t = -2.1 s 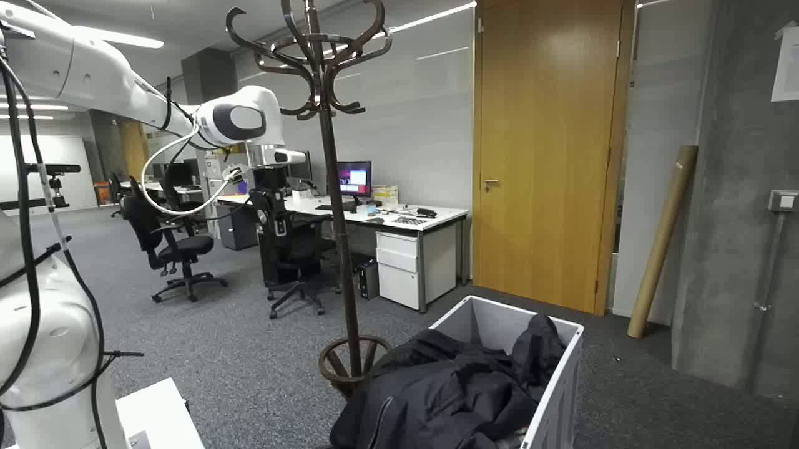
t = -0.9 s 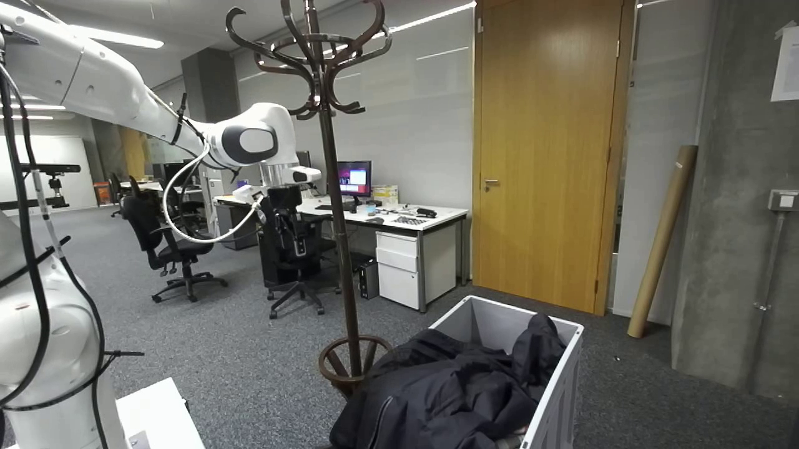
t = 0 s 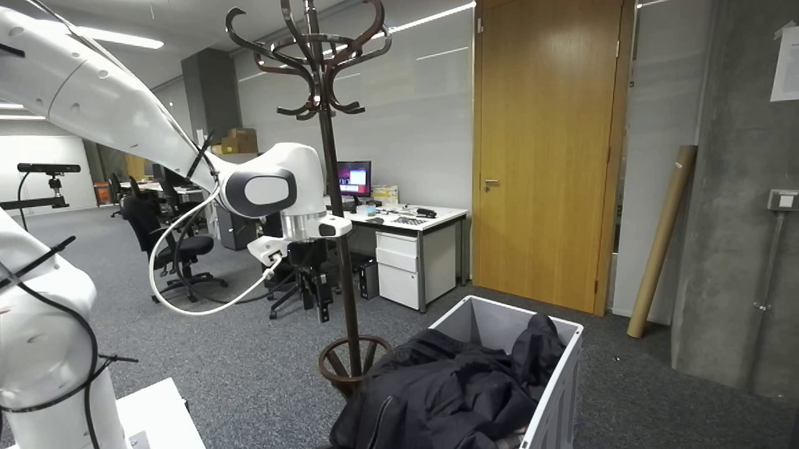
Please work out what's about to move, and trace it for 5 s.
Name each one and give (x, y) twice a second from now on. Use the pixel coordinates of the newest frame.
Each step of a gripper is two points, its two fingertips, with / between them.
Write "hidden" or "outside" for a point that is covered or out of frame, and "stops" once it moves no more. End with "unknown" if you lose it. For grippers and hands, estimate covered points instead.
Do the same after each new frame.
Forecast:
gripper: (326, 321)/(311, 309) (332, 318)/(316, 306) (352, 324)/(333, 313) (361, 365)/(342, 350) (363, 377)/(344, 361) (371, 366)/(351, 351) (372, 382)/(353, 366) (382, 402)/(363, 384) (388, 422)/(369, 403) (390, 428)/(376, 414) (388, 420)/(386, 417)

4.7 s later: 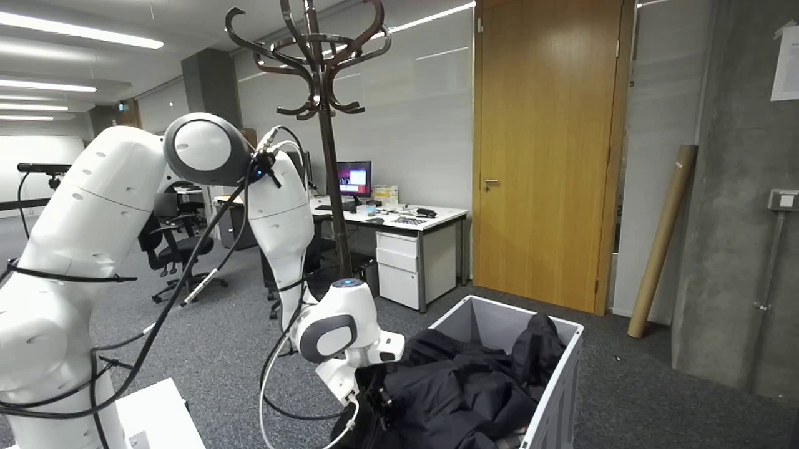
black jacket: (447, 394) (447, 394) (447, 391) (447, 384) (449, 371) (451, 368) (454, 366) (456, 363) (461, 359) (463, 358) (458, 371)
gripper: (388, 426)/(380, 417) (392, 413)/(391, 412) (409, 375)/(408, 374) (433, 319)/(432, 318) (451, 266)/(450, 266) (458, 243)/(458, 243) (461, 246)/(460, 245) (461, 248)/(460, 247) (480, 232)/(479, 232) (489, 221)/(488, 220) (492, 244)/(484, 239)

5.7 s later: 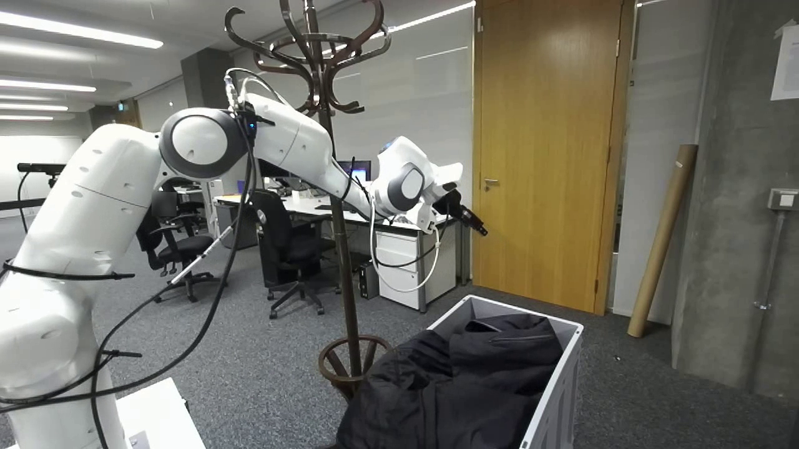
gripper: (486, 233)/(469, 225) (444, 251)/(432, 241) (432, 250)/(419, 240) (419, 267)/(405, 258) (371, 294)/(353, 285) (361, 307)/(338, 299) (357, 317)/(332, 312) (351, 344)/(321, 343) (354, 351)/(324, 353) (349, 352)/(322, 358) (360, 359)/(333, 372)

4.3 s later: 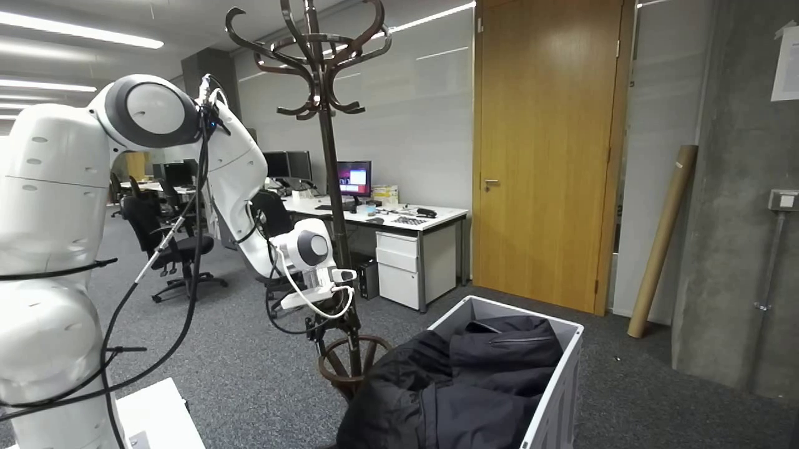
gripper: (354, 348)/(326, 354) (351, 357)/(325, 365) (368, 359)/(341, 374) (374, 353)/(350, 373) (359, 350)/(334, 369) (347, 365)/(320, 381) (344, 366)/(318, 383) (352, 368)/(332, 385) (354, 370)/(334, 386) (354, 374)/(339, 391) (366, 375)/(354, 392)

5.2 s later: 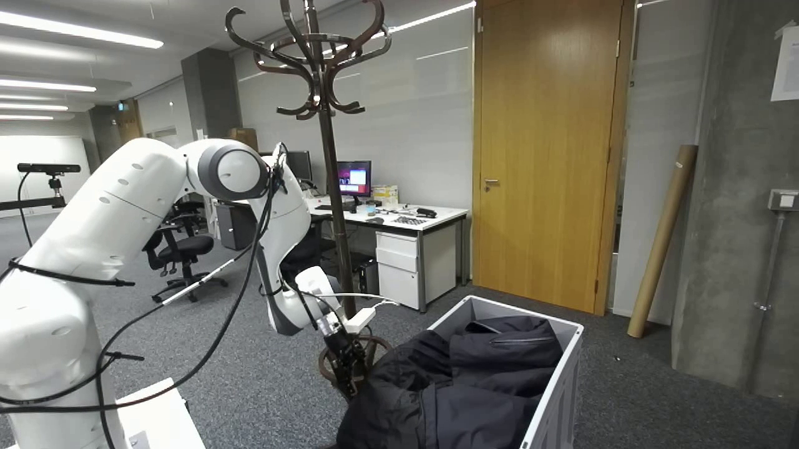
gripper: (367, 375)/(356, 392) (366, 385)/(360, 395) (373, 374)/(373, 374) (376, 363)/(368, 371) (354, 374)/(336, 391) (359, 382)/(344, 400) (360, 381)/(347, 399) (360, 377)/(353, 395) (363, 390)/(355, 406) (365, 399)/(362, 406) (365, 400)/(365, 400)

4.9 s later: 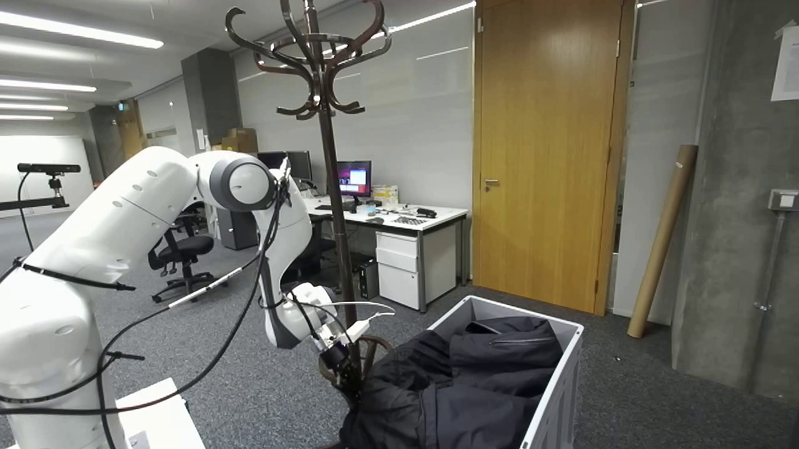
gripper: (365, 402)/(364, 402) (371, 384)/(370, 384) (381, 359)/(381, 359) (409, 343)/(408, 343) (432, 342)/(431, 343) (445, 327)/(444, 328) (458, 284)/(458, 285) (464, 282)/(456, 290) (457, 291)/(435, 306) (418, 320)/(393, 333) (388, 329)/(363, 343)

